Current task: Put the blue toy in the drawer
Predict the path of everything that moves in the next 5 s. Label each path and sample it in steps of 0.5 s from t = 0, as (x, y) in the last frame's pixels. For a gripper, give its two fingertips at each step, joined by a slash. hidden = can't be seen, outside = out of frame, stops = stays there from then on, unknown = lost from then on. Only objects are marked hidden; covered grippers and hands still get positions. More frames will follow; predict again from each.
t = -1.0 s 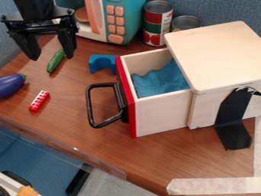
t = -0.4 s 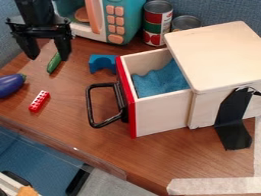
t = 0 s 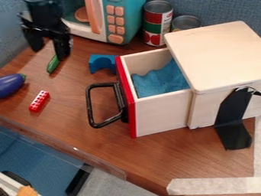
blue arch block: (104, 64) (104, 64) (104, 64) (104, 64) (104, 64) (104, 64) (104, 63) (103, 53) (99, 39) (102, 29) (131, 32)
black robot gripper: (36, 51)/(62, 60) (54, 46)/(65, 57) (68, 48)/(74, 61) (82, 52)/(85, 66) (90, 50)/(91, 66) (99, 50)/(98, 65) (103, 57)/(103, 68) (101, 52)/(102, 60) (97, 38)/(99, 45) (99, 28)/(102, 35) (126, 33)/(132, 40)

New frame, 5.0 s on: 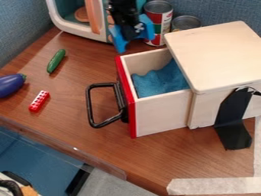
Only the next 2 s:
blue arch block: (131, 32) (149, 53) (151, 74) (148, 79) (148, 81)
black robot gripper: (126, 33)/(132, 40) (144, 53)/(149, 59) (148, 71)/(153, 79) (134, 70)/(153, 80) (115, 55)/(139, 68)

